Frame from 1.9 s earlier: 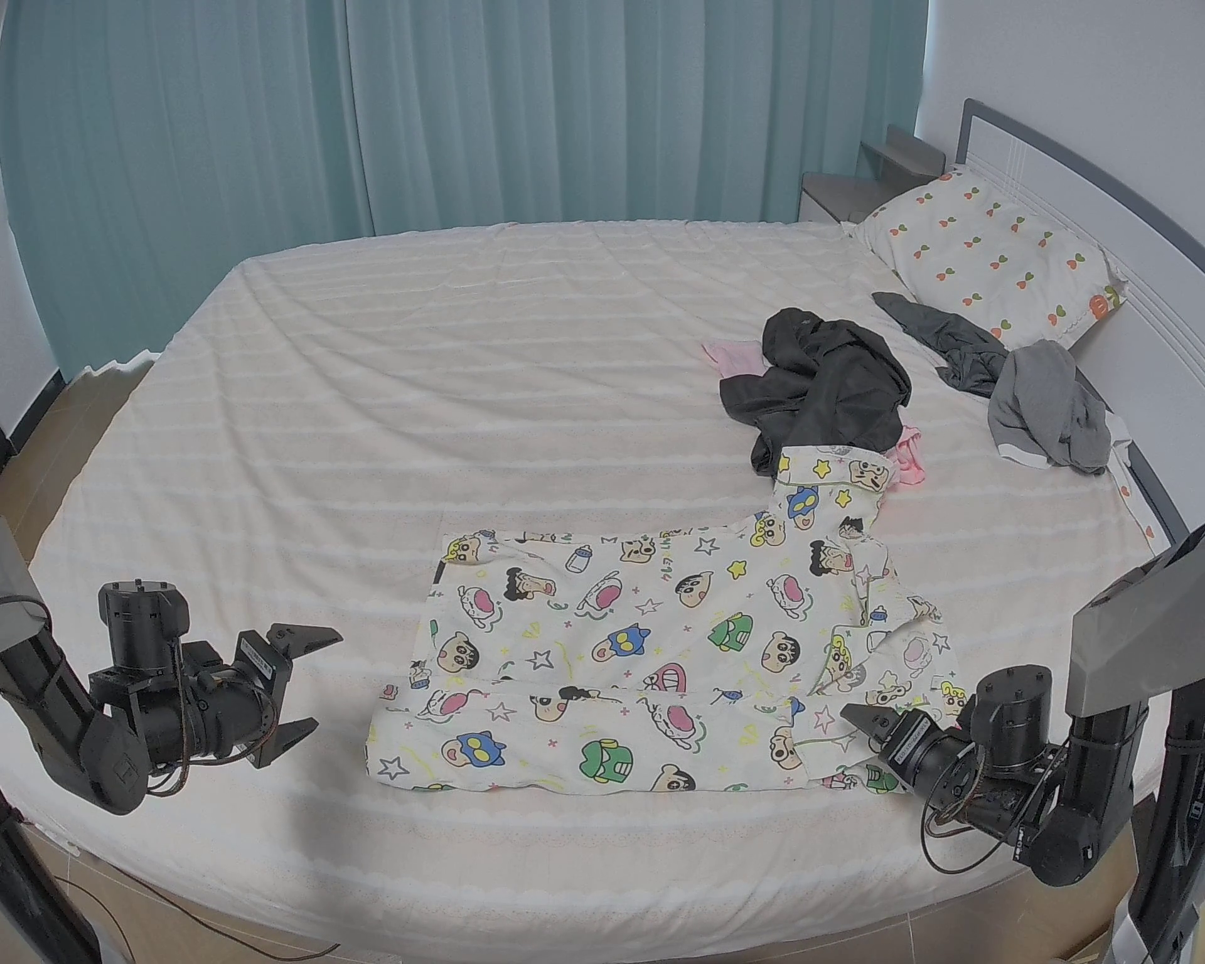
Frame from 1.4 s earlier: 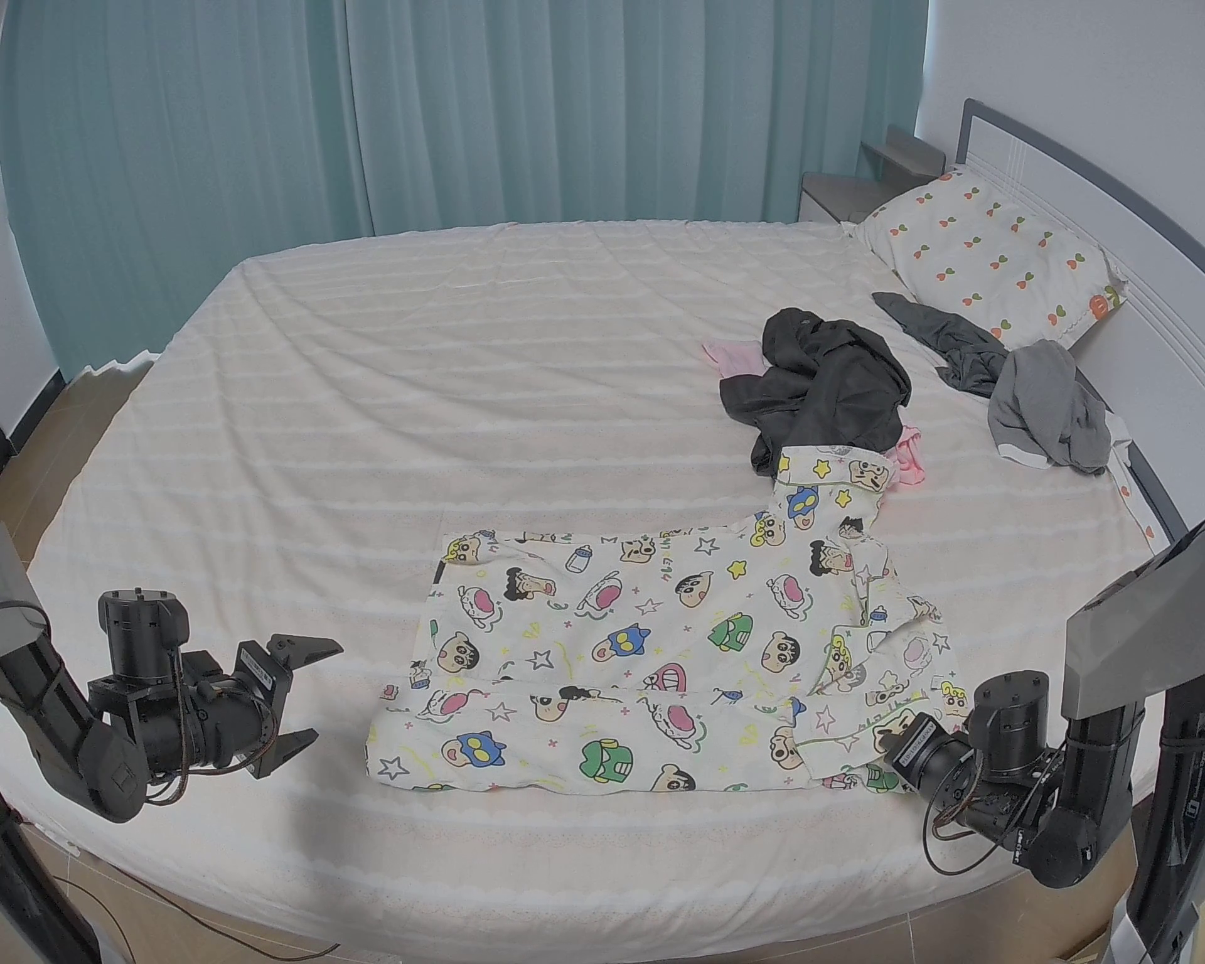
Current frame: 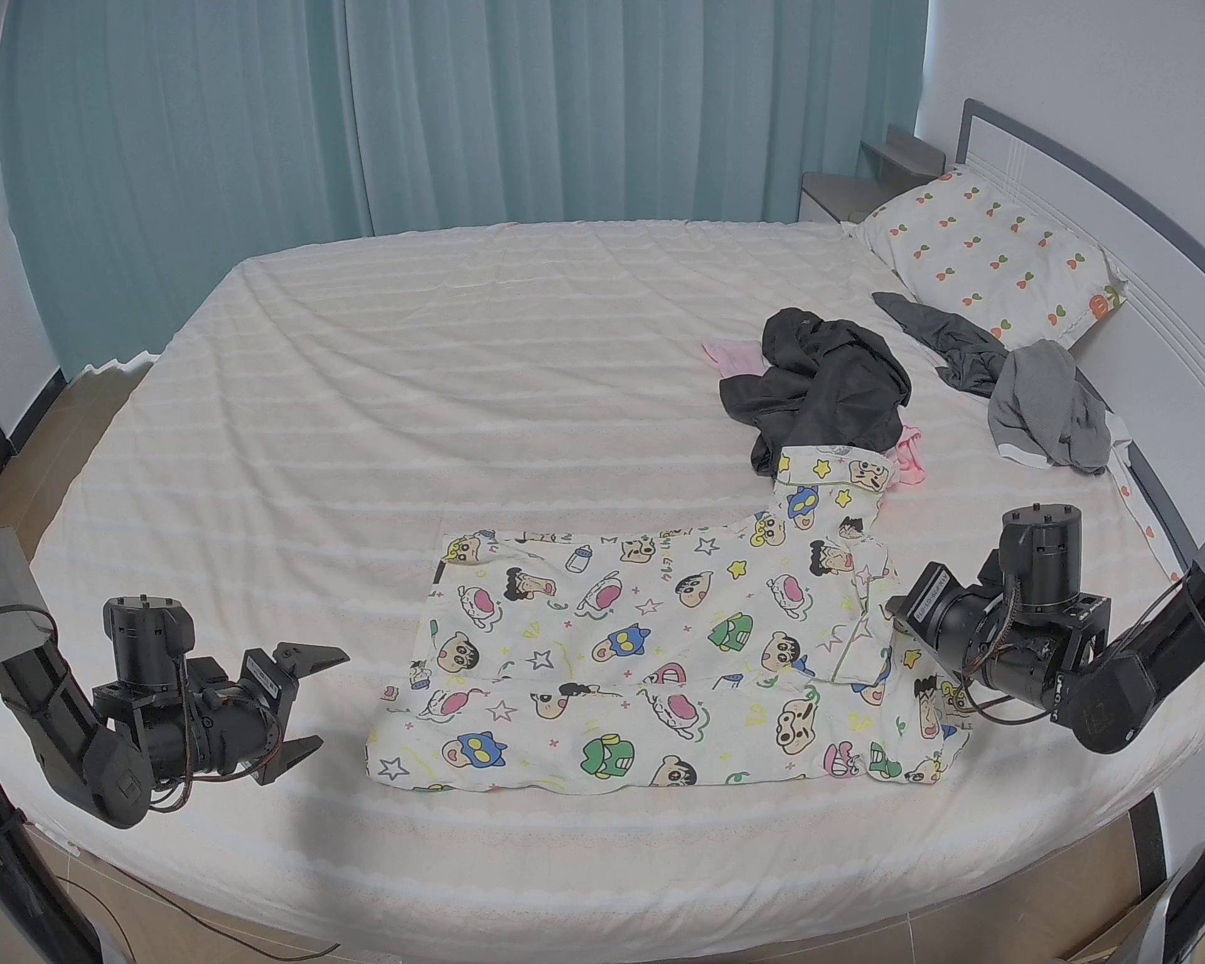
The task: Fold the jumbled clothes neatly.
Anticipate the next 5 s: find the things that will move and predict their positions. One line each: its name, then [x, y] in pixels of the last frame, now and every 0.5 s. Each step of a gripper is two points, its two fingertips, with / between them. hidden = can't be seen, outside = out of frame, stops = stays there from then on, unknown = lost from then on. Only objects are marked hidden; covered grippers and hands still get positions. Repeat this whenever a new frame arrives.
white cartoon-print pajama shirt: [683, 650] [682, 650] [682, 651] [683, 652] [683, 654] [683, 658] [683, 662] [684, 667] [685, 682] [687, 708] [687, 710]
robot's left gripper: [321, 740]/[345, 659] [321, 742]/[345, 663] [323, 745]/[346, 666] [330, 753]/[355, 675] [333, 756]/[360, 678] [338, 756]/[365, 678] [337, 751]/[362, 672] [348, 756]/[376, 679] [349, 755]/[377, 679] [353, 706]/[389, 639] [373, 609]/[432, 569]
robot's right gripper: [891, 605]/[893, 608] [896, 694]/[899, 696] [889, 756]/[892, 757] [849, 786]/[911, 816] [859, 733]/[922, 774] [849, 694]/[905, 742] [861, 678]/[914, 728] [890, 654]/[940, 705] [881, 652]/[932, 702] [878, 660]/[931, 706] [872, 663]/[929, 704]

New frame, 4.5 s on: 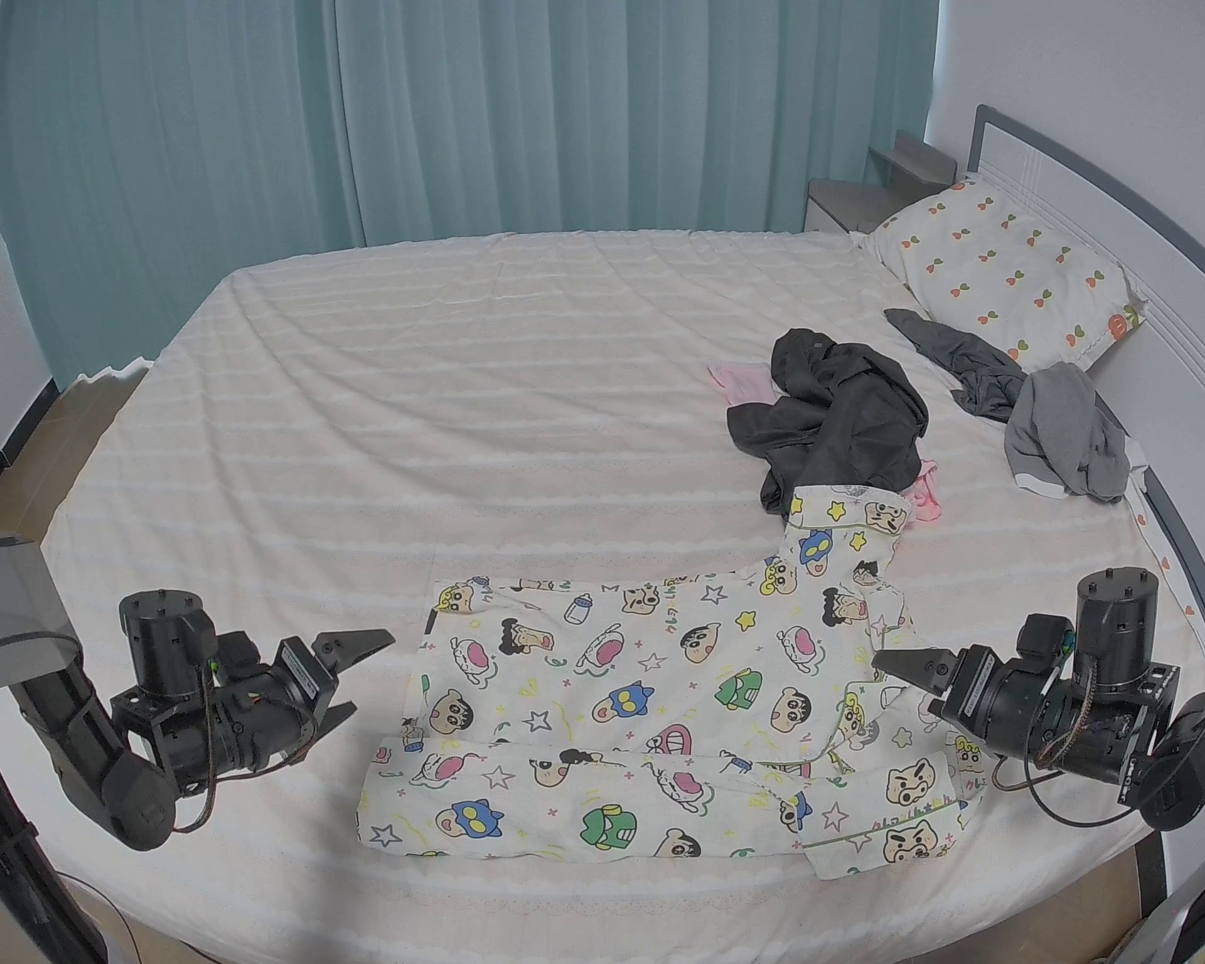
robot's left gripper: [353, 706]/[389, 639] [373, 609]/[432, 569] [418, 619]/[482, 597] [420, 605]/[491, 598] [448, 613]/[484, 610] [453, 592]/[456, 592] [443, 580]/[446, 580] [445, 578]/[448, 577] [445, 579]/[448, 578] [440, 580]/[443, 579] [439, 569]/[442, 569]
robot's right gripper: [878, 660]/[931, 706] [872, 663]/[929, 704] [868, 668]/[927, 706] [871, 673]/[930, 709] [870, 671]/[930, 706] [867, 615]/[931, 653] [854, 571]/[918, 592] [849, 558]/[907, 568] [825, 543]/[878, 550] [844, 540]/[847, 540] [857, 523]/[860, 524]

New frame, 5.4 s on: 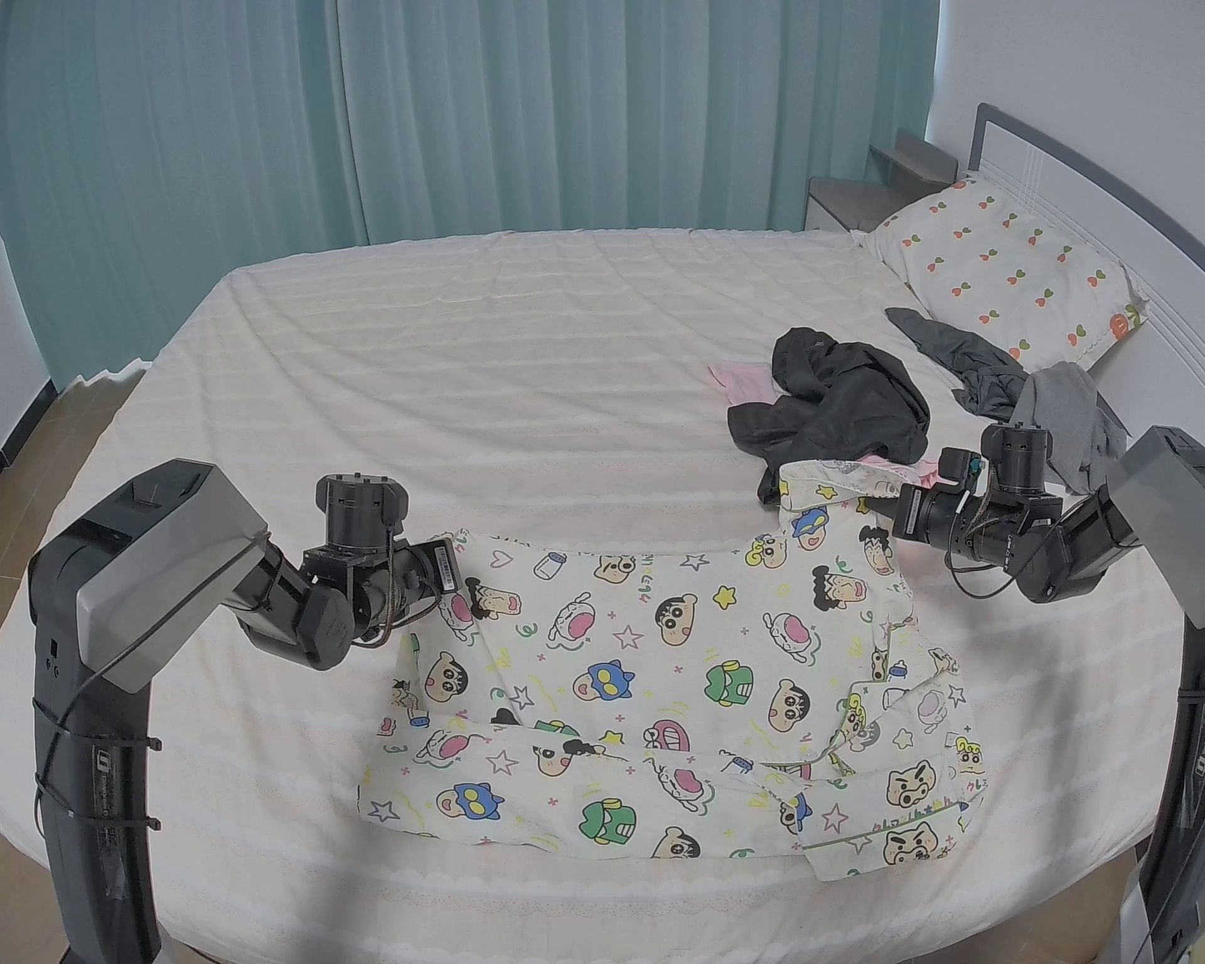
white cartoon-print pajama shirt: [683, 689] [681, 694] [678, 701] [678, 702] [678, 702] [678, 702] [678, 700] [678, 695] [678, 708] [678, 721] [680, 743]
robot's left gripper: [433, 560]/[437, 559] [437, 561]/[440, 561] [436, 562]/[439, 561] [436, 562]/[439, 561] [435, 564]/[438, 563] [435, 564]/[438, 563] [432, 564]/[435, 564] [425, 555]/[428, 554] [417, 561]/[420, 560] [402, 587]/[405, 587] [414, 645]/[418, 644]
robot's right gripper: [867, 503]/[870, 504] [846, 511]/[883, 519] [831, 509]/[883, 515] [801, 596]/[854, 572] [761, 592]/[823, 567] [803, 573]/[809, 571] [816, 550]/[819, 549] [865, 505]/[868, 504] [896, 537]/[898, 537] [926, 603]/[928, 602] [932, 693]/[933, 691]

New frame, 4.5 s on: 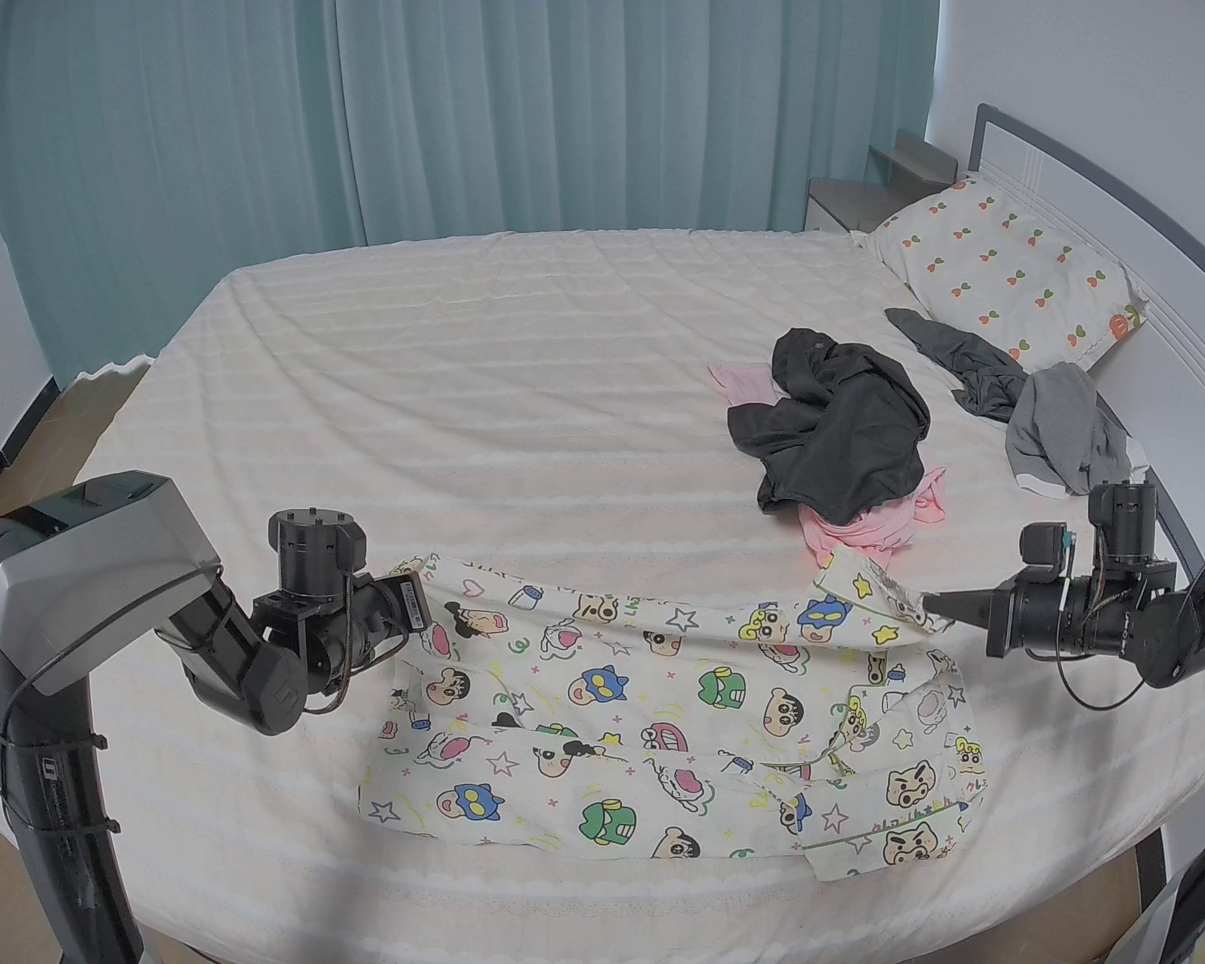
white cartoon-print pajama shirt: [678, 721] [680, 743] stops
robot's left gripper: [402, 587]/[405, 587] [414, 645]/[418, 644] [408, 678]/[411, 678] [396, 698]/[427, 697] [352, 694]/[438, 702] [337, 688]/[424, 710] [341, 659]/[430, 680] [371, 681]/[459, 689] [392, 692]/[468, 654] [395, 693]/[462, 645] [430, 673]/[433, 671]
robot's right gripper: [926, 603]/[928, 602] [932, 693]/[933, 691] [923, 750]/[925, 748] [922, 751]/[923, 750] [929, 741]/[931, 739] [939, 729]/[941, 727] [953, 691]/[955, 689] [960, 657]/[961, 655] stops

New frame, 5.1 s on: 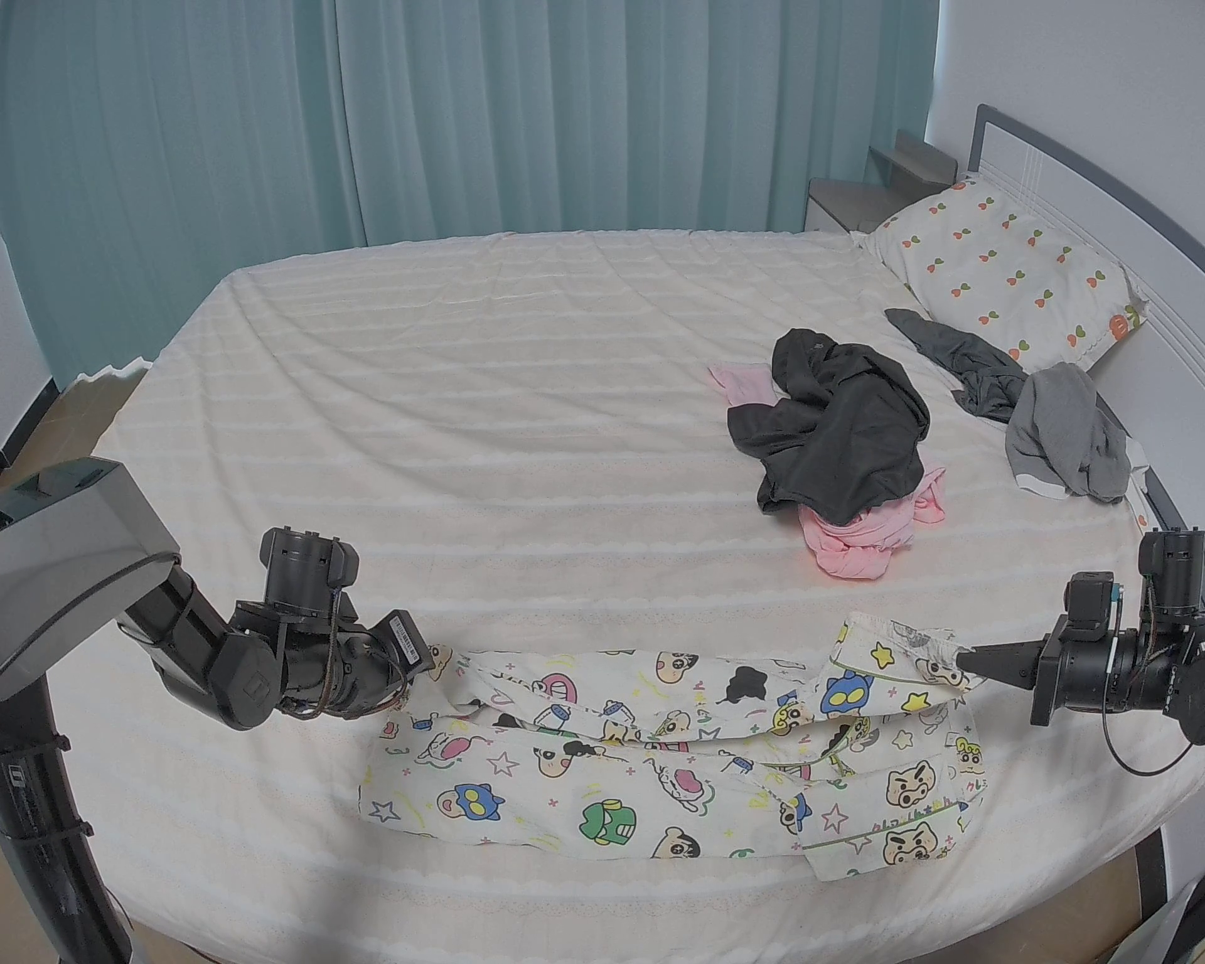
robot's left gripper: [428, 667]/[431, 664] [430, 588]/[433, 586] [420, 552]/[423, 550] [406, 596]/[409, 596] [394, 663]/[398, 663] [393, 721]/[397, 721] [394, 721]/[398, 721] [389, 697]/[392, 696] [389, 694]/[392, 693] [402, 710]/[405, 709] [349, 702]/[424, 689]
robot's right gripper: [959, 659]/[961, 657] [959, 661]/[961, 659] [960, 660]/[962, 658] [960, 664]/[962, 662] [959, 687]/[961, 685] [955, 698]/[956, 696] [938, 669]/[940, 667] [909, 656]/[911, 655] [878, 675]/[925, 656] [900, 644]/[953, 632] [911, 657]/[964, 641]

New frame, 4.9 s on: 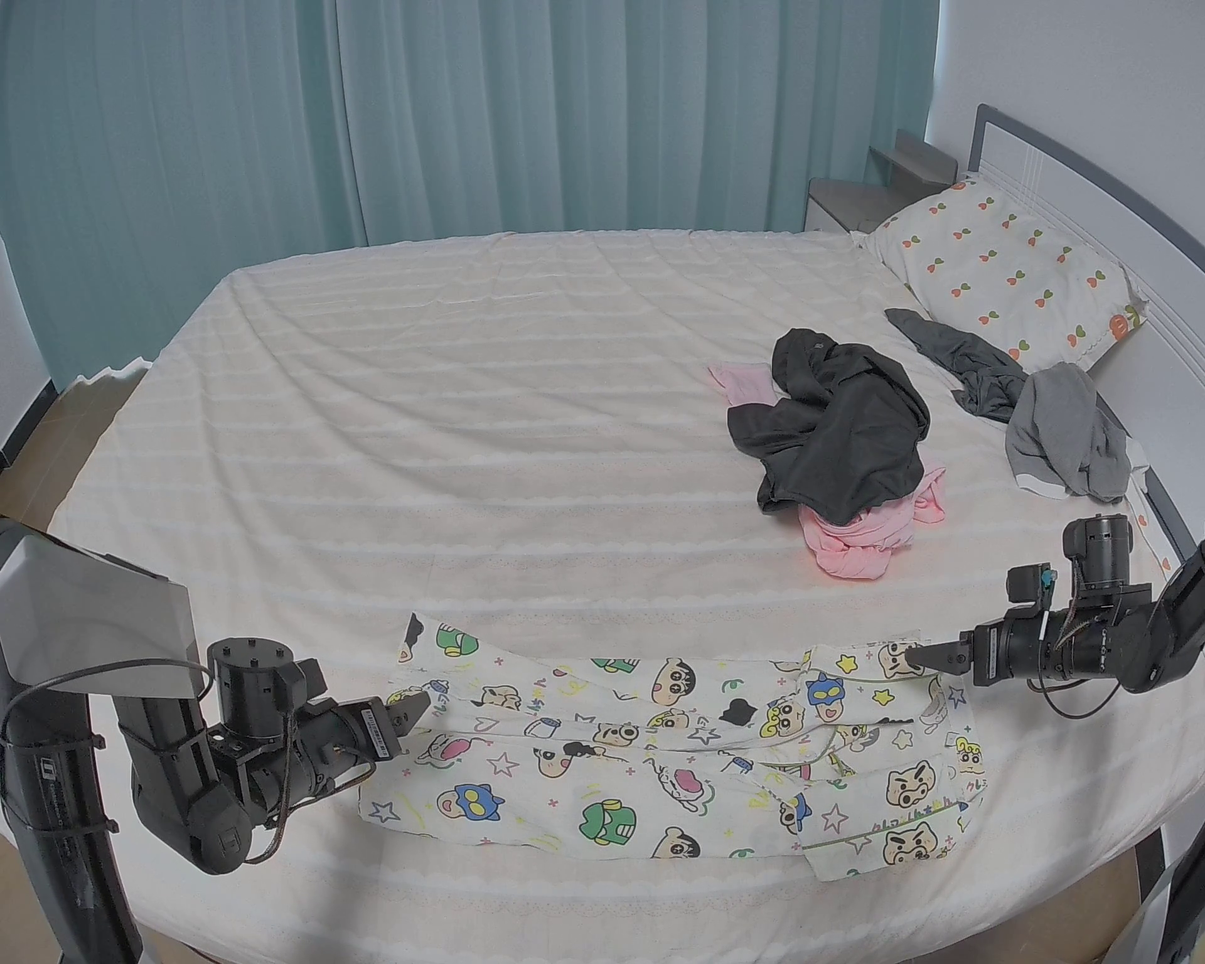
robot's left gripper: [361, 709]/[423, 698] [346, 645]/[417, 621] [384, 641]/[448, 609] [424, 654]/[427, 652] [415, 607]/[418, 606] [416, 597]/[418, 595] [375, 655]/[438, 618] [352, 702]/[406, 651] [345, 722]/[394, 667] [338, 733]/[387, 678] [334, 740]/[383, 686]
robot's right gripper: [908, 654]/[961, 638] [919, 668]/[971, 652] [934, 708]/[980, 694] [936, 713]/[981, 698] [936, 717]/[981, 703] [945, 716]/[989, 708] [928, 761]/[973, 743] [906, 773]/[950, 752] [910, 786]/[914, 784] [923, 764]/[925, 764] [924, 714]/[926, 714]

